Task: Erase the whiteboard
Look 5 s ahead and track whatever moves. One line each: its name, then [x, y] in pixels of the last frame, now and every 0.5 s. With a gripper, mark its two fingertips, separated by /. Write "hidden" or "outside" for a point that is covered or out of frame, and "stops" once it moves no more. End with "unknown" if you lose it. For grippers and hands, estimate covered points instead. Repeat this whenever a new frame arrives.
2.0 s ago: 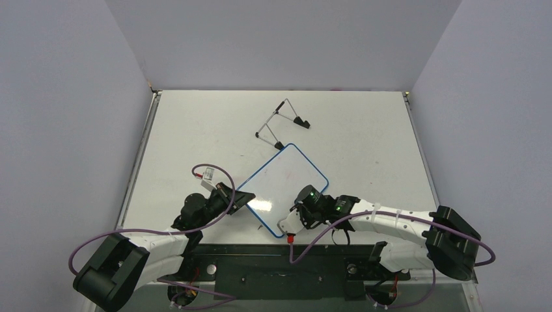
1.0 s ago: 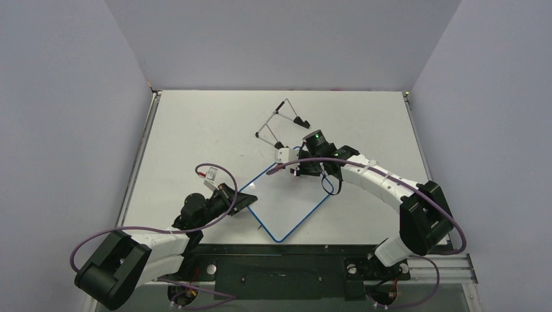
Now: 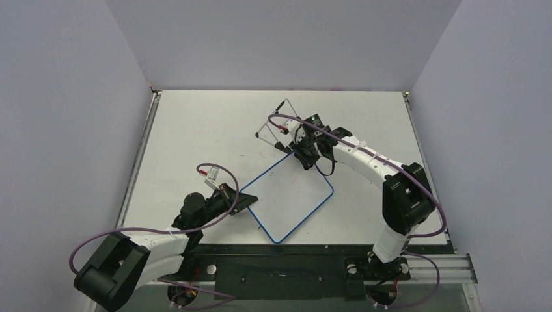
blue-framed whiteboard: [287, 193] [287, 194] [287, 194] [287, 194] [287, 191] [285, 188] [285, 183] [282, 171] [276, 159] [273, 150] [273, 144]
blue and black eraser: hidden hidden hidden hidden [269, 196] [300, 164] [270, 192] [339, 150] [353, 155] [356, 166] [351, 172]
robot's left gripper: [256, 197]/[257, 196] [258, 196]/[258, 196] [257, 197]/[258, 197] [257, 196]/[258, 196] [257, 195]/[257, 195] [255, 192]/[256, 191] [254, 190]/[254, 190] [252, 180]/[253, 180] [247, 169]/[248, 169] [244, 164]/[245, 165] [245, 154]/[246, 154]
robot's right gripper: [302, 162]/[305, 158] [276, 181]/[277, 177] [297, 165]/[300, 162] [300, 167]/[303, 163] [275, 198]/[277, 193] [300, 164]/[303, 161] [269, 198]/[271, 194] [338, 144]/[341, 142] [352, 155]/[356, 154] [356, 166]/[360, 165] [350, 173]/[361, 169]

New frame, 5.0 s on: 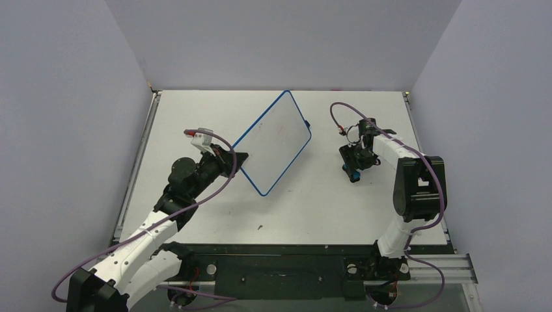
blue-framed whiteboard: [273, 143] [274, 133] [279, 106] [280, 108] [280, 111] stops
robot's left gripper: [246, 152]/[246, 152] [248, 138]/[250, 138] [259, 113]/[261, 113] [260, 112]/[261, 112] [259, 111]/[260, 112] [259, 118]/[260, 118] [258, 119]/[263, 118] [251, 118]/[260, 118] [221, 106]/[233, 106] [185, 130]/[206, 125] [176, 158]/[204, 157]
robot's right gripper: [349, 174]/[360, 169] [347, 163]/[358, 158] [346, 159]/[357, 152] [346, 159]/[357, 153] [346, 160]/[357, 153] [346, 160]/[357, 153] [346, 160]/[357, 154] [346, 160]/[357, 154] [347, 161]/[359, 154] [376, 153]/[404, 143] [379, 153]/[406, 151]

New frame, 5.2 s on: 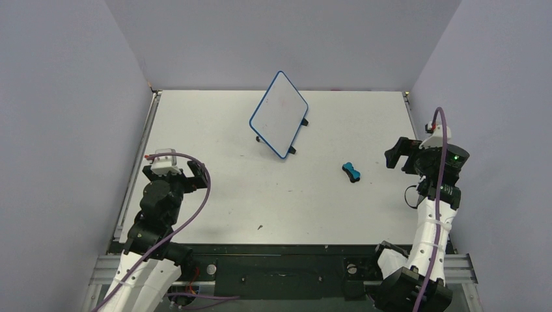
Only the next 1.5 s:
robot's right gripper: [386, 152]/[413, 155] [396, 145]/[421, 154] stops

